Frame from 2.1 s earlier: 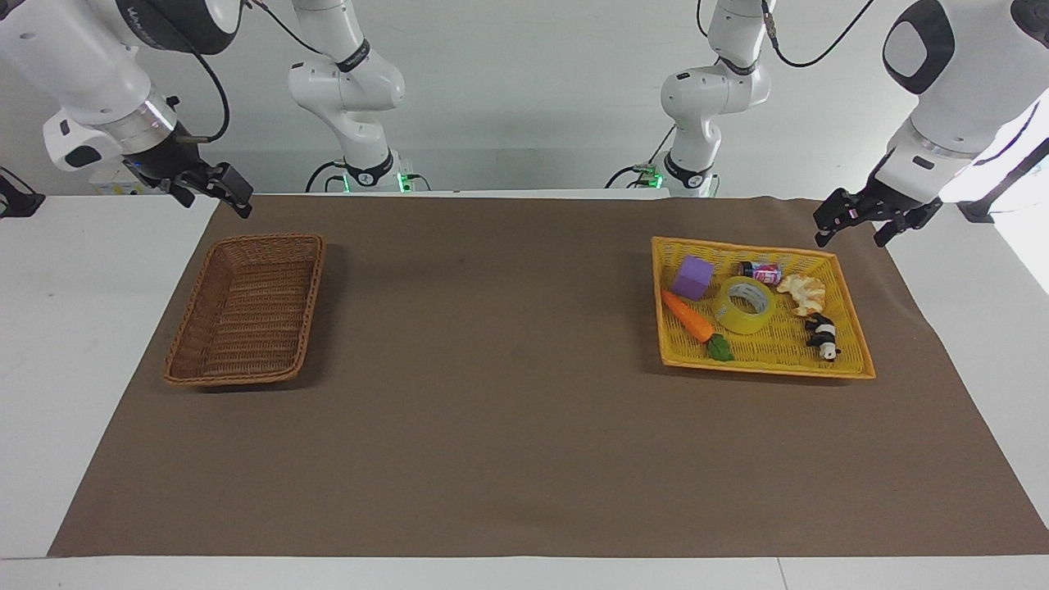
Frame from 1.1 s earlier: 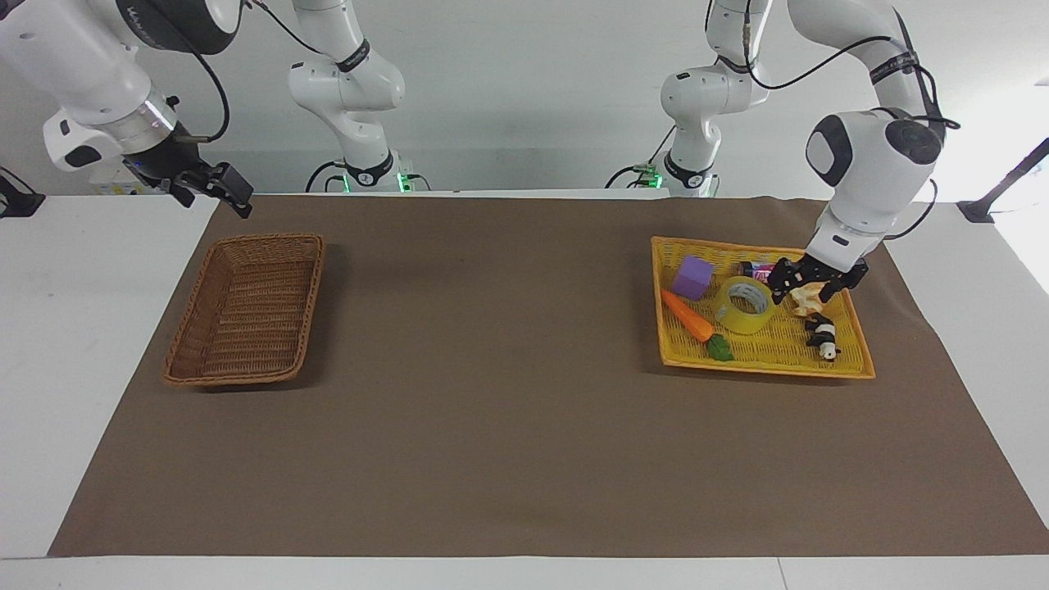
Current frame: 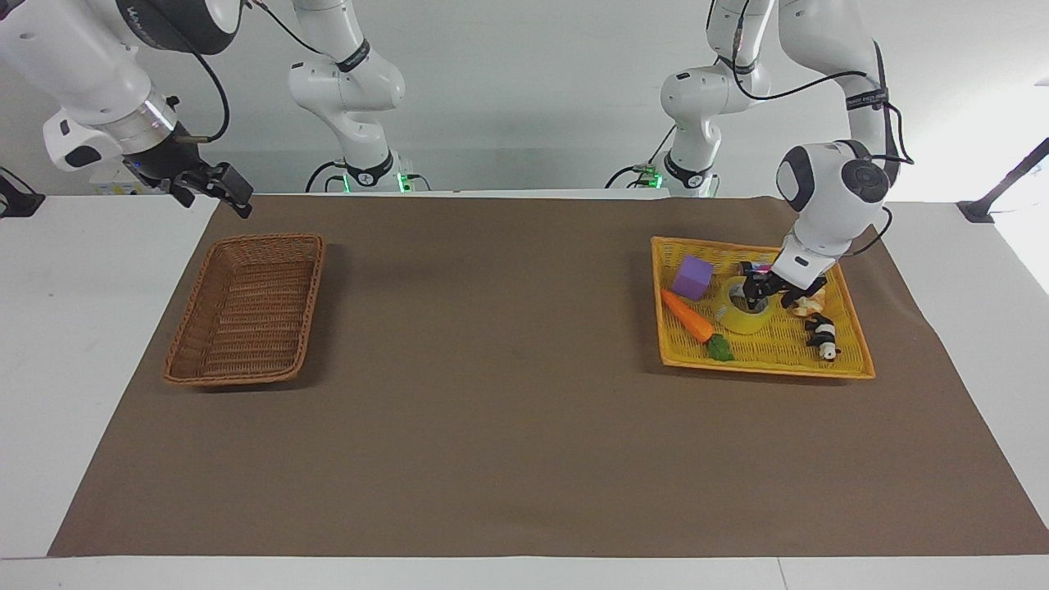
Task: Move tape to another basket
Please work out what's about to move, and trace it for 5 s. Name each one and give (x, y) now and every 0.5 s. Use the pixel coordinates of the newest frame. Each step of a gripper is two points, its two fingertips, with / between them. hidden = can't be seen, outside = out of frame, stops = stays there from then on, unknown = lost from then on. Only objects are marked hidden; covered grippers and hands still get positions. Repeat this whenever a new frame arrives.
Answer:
yellow tape roll: (744, 305) (743, 304) (744, 303) (742, 306) (646, 305) (542, 274) (546, 277) (554, 279) (565, 282) stops
robot's left gripper: (753, 307)/(786, 306) (745, 307)/(772, 306) (754, 309)/(764, 308) (788, 315)/(799, 314) (669, 321)/(679, 323) (556, 290)/(567, 293) (562, 292)/(572, 295) (570, 293)/(581, 296) (582, 296)/(592, 299) stops
robot's right gripper: (191, 203)/(245, 213) (191, 203)/(245, 213) (191, 203)/(245, 213) (191, 203)/(245, 213) (191, 203)/(245, 213) (193, 203)/(247, 211) (276, 220)/(312, 197) (402, 245)/(427, 203) (497, 282)/(523, 246) (512, 287)/(540, 253) (534, 280)/(563, 248)

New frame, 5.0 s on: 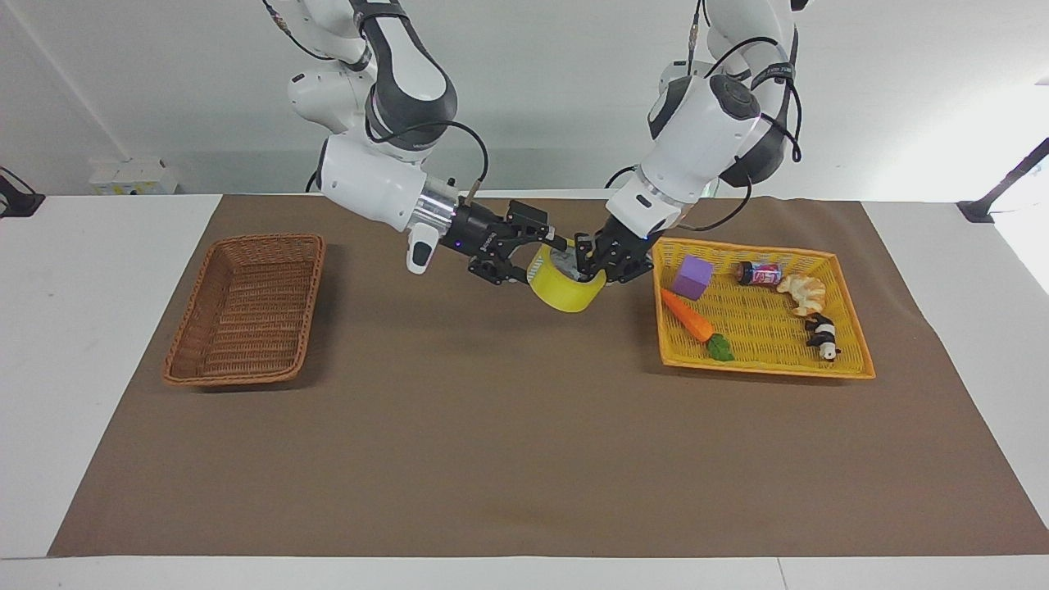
yellow tape roll: (566, 275) (566, 274) (566, 272) (541, 280) (420, 278) (302, 263) (264, 265) (266, 276) (271, 280) (268, 285) (264, 295)
robot's left gripper: (582, 289)/(593, 292) (582, 288)/(593, 290) (580, 286)/(591, 289) (598, 245)/(637, 256) (749, 242)/(798, 247) (831, 247)/(886, 247) (832, 248)/(887, 248) (833, 247)/(888, 246) (834, 247)/(889, 246) (834, 247)/(889, 246) (826, 241)/(880, 241)
robot's right gripper: (534, 279)/(564, 248) (541, 279)/(561, 259) (542, 278)/(559, 260) (527, 283)/(543, 265) (396, 289)/(404, 272) (267, 254)/(270, 238) (255, 278)/(258, 265) (251, 281)/(256, 269) (257, 282)/(263, 269) (251, 285)/(261, 268) (214, 286)/(236, 262)

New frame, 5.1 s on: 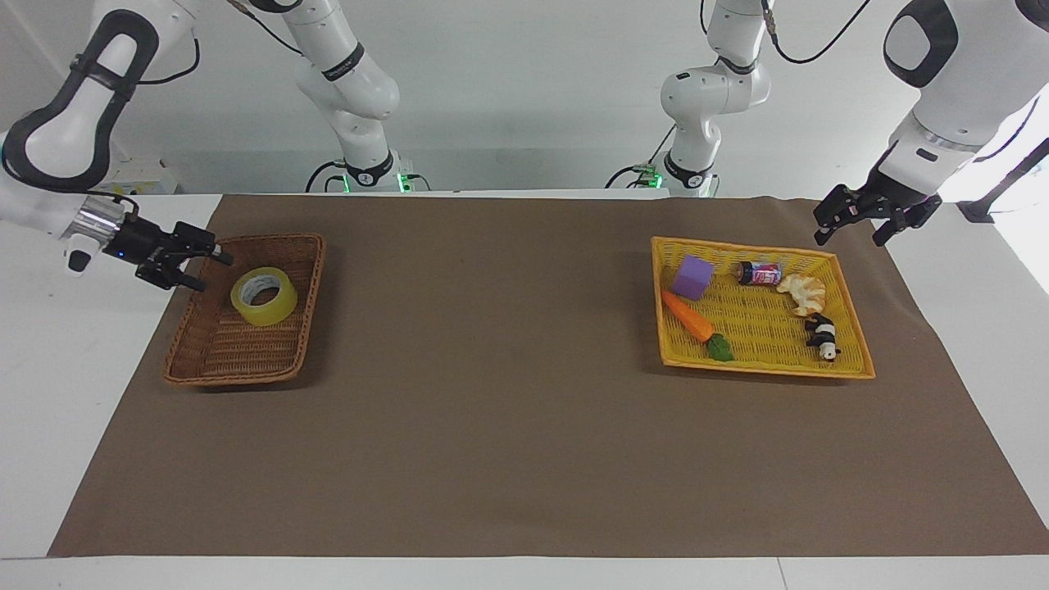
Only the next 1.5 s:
robot's left gripper: (823, 240)/(877, 240) (813, 220)/(868, 222) (808, 233)/(863, 236) (807, 238)/(862, 241)
robot's right gripper: (205, 287)/(231, 262) (185, 275)/(233, 259) (190, 223)/(249, 216) (191, 215)/(253, 213)

